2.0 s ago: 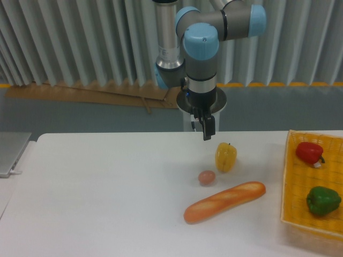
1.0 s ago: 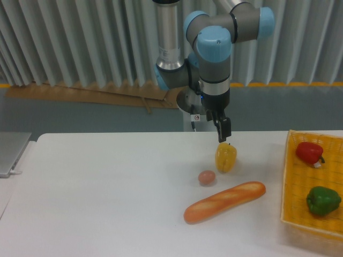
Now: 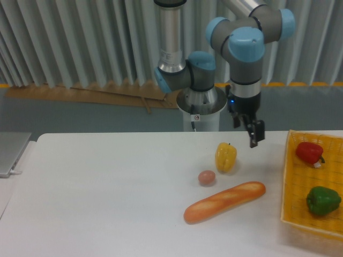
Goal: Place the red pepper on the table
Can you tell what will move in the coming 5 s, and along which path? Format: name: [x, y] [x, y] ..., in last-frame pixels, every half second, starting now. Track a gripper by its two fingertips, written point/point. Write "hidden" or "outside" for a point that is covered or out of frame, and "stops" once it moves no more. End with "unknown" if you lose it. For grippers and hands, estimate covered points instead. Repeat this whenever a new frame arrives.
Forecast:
black two-finger gripper: [254, 147]/[236, 127] [278, 155]/[257, 136] [295, 161]/[272, 143] [311, 156]/[292, 137] [314, 157]/[310, 136] [315, 158]/[324, 138] [327, 161]/[336, 141] [319, 160]/[330, 142] [309, 163]/[321, 145] stops

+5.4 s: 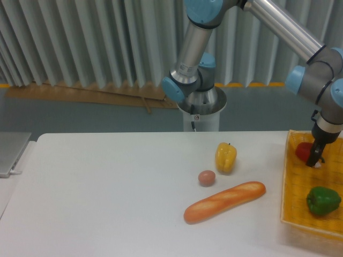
red pepper: [309, 153] [309, 153] [308, 153] [309, 150] [297, 151] [281, 153] [238, 157] [215, 173] [221, 184] [224, 198] [225, 209]
black two-finger gripper: [310, 165]/[321, 148] [311, 164]/[319, 150] [312, 163]/[318, 152] [313, 160]/[318, 149] [305, 159]/[303, 149] [292, 160]/[285, 150] [250, 162]/[241, 153] [227, 177]/[217, 168] [232, 189]/[222, 179] [234, 204]/[225, 194] [235, 216]/[227, 205]

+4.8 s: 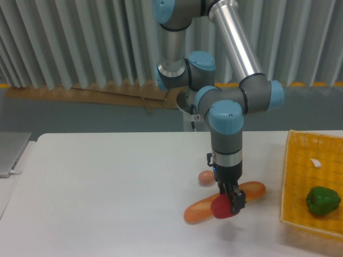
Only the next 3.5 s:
red pepper: [225, 206] [226, 213] [226, 221] [226, 225] stops
black two-finger gripper: [235, 213]/[227, 202] [235, 220]/[227, 209] [236, 227]/[227, 216] [236, 231]/[227, 220] [236, 232]/[225, 217] [234, 222]/[222, 203] [229, 200]/[220, 180] [225, 178]/[218, 157]

